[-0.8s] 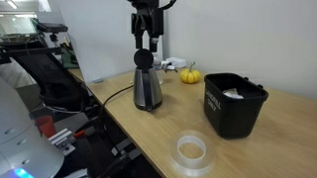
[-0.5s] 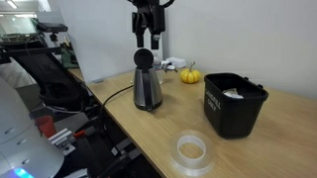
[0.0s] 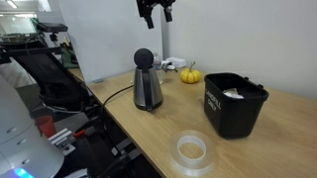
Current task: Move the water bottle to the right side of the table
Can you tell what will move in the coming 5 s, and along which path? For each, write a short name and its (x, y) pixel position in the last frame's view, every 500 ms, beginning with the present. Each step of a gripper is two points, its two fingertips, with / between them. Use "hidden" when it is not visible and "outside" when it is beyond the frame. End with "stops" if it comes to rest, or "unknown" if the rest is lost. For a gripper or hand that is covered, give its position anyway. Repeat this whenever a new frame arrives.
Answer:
clear plastic water bottle: (157, 69) (157, 69) (157, 69) (157, 69) (157, 69) (157, 69) (157, 69) (157, 69) (157, 69) (159, 67) (164, 60)
gripper: (169, 22)/(152, 29) (170, 22)/(153, 28) (170, 23)/(153, 29) (167, 22)/(151, 28) (168, 32)/(152, 37) (166, 41)/(151, 44) (164, 50)/(149, 52) (161, 55)/(147, 56) (161, 57)/(148, 59) (162, 60)/(154, 62) (161, 60)/(156, 61)

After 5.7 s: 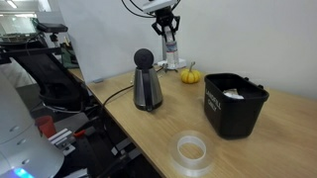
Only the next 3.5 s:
clear plastic water bottle: (171, 49) (185, 52) (182, 69) (176, 84) (172, 99) (175, 104) (173, 107) (173, 107)
gripper: (174, 41)/(168, 42) (186, 39)/(179, 41) (180, 53)/(174, 55) (169, 74)/(166, 73) (169, 85)/(168, 82) (173, 90)/(172, 86) (172, 94)/(170, 90) (178, 86)/(172, 79)

